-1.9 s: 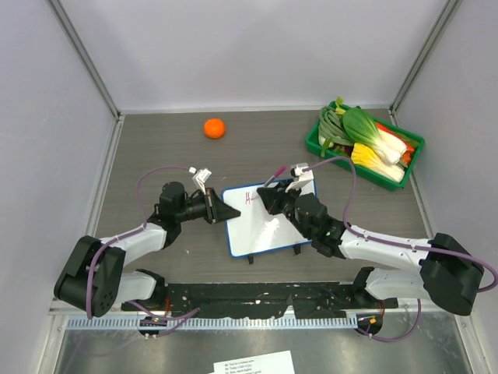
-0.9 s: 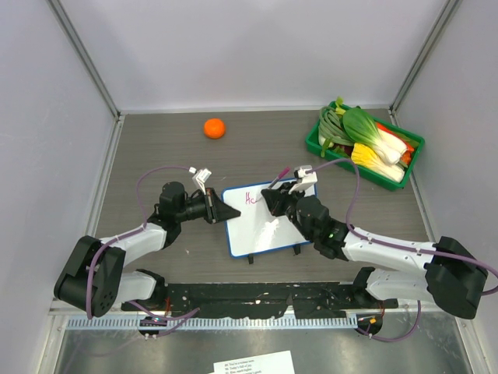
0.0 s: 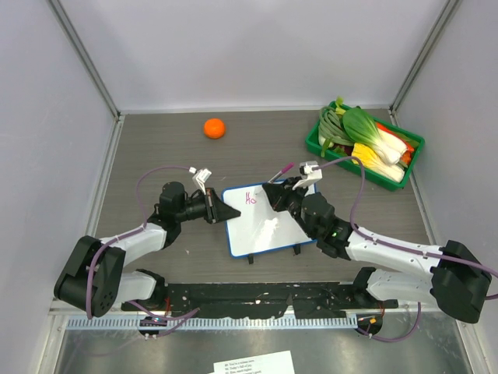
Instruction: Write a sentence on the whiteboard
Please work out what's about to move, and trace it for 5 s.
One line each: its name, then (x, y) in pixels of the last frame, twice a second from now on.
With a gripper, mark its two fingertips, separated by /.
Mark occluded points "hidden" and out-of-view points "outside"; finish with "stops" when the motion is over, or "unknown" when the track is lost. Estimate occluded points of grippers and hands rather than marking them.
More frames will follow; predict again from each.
marker with magenta cap: (275, 178) (275, 179) (275, 183) (275, 187) (276, 189) (275, 184) (275, 180) (276, 181) (277, 183) (279, 183) (284, 180)
robot's right gripper: (266, 184)/(267, 184) (266, 185)/(268, 185) (266, 188)/(268, 188) (267, 194)/(268, 194) (268, 195)/(269, 195) (267, 187)/(268, 187) (267, 186)/(269, 186) (270, 186)/(272, 186) (268, 189)/(270, 189) (270, 190)/(272, 190) (276, 186)/(277, 186)

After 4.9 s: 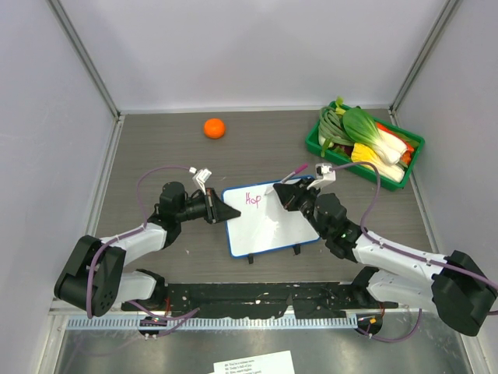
marker with magenta cap: (286, 179) (282, 182) (282, 182) (283, 180) (284, 179) (282, 180) (284, 181) (289, 181) (294, 180) stops
robot's right gripper: (276, 185)/(278, 185) (272, 187)/(274, 187) (273, 187)/(275, 187) (278, 185)/(279, 186) (274, 184)/(275, 184) (272, 187)/(273, 187) (274, 190)/(276, 190) (279, 190)/(280, 190) (284, 186)/(286, 186) stops

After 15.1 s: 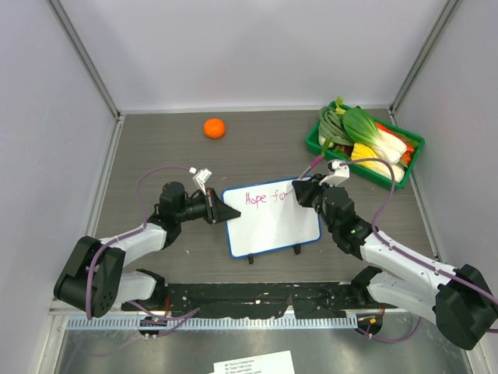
blue-framed whiteboard: (272, 216) (272, 216) (272, 216) (272, 216) (272, 216) (272, 216) (271, 210) (270, 206) (268, 205) stops
marker with magenta cap: (304, 175) (306, 174) (307, 175) (310, 173) (309, 173) (308, 174) (296, 179) (284, 182) (272, 184) (262, 186) (256, 187)
robot's left gripper: (237, 213)/(238, 213) (237, 213)/(238, 213) (237, 213)/(238, 213) (237, 213)/(238, 213) (238, 213)/(238, 213) (238, 213)/(238, 213) (239, 210)/(239, 210) (234, 204)/(235, 203) (232, 202)/(233, 202) stops
robot's right gripper: (296, 182)/(297, 182) (297, 180)/(299, 181) (299, 181)/(300, 181) (301, 180)/(302, 180) (306, 177)/(308, 177) (299, 181)/(300, 181) (284, 187)/(286, 187) (278, 188)/(279, 188) (262, 195)/(264, 194) (255, 192)/(256, 192) (249, 193)/(251, 193)

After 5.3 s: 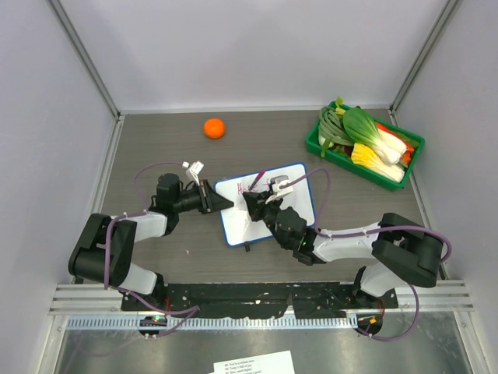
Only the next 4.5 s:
marker with magenta cap: (252, 187) (252, 187) (252, 188) (253, 192) (255, 196) (263, 185) (267, 177) stops
robot's left gripper: (230, 204)/(231, 203) (230, 204)/(231, 203) (230, 204)/(231, 203) (230, 204)/(231, 203) (230, 204)/(231, 204) (201, 200)/(215, 198) (229, 195)/(242, 201) (257, 199)/(258, 200) (252, 200)/(252, 201) (255, 208)/(255, 208)
robot's right gripper: (246, 193)/(247, 192) (246, 194)/(248, 193) (246, 195)/(248, 194) (248, 199)/(250, 198) (250, 203)/(251, 202) (254, 195)/(256, 194) (258, 187)/(259, 187) (257, 190)/(258, 190) (256, 192)/(267, 187) (253, 196)/(257, 191)

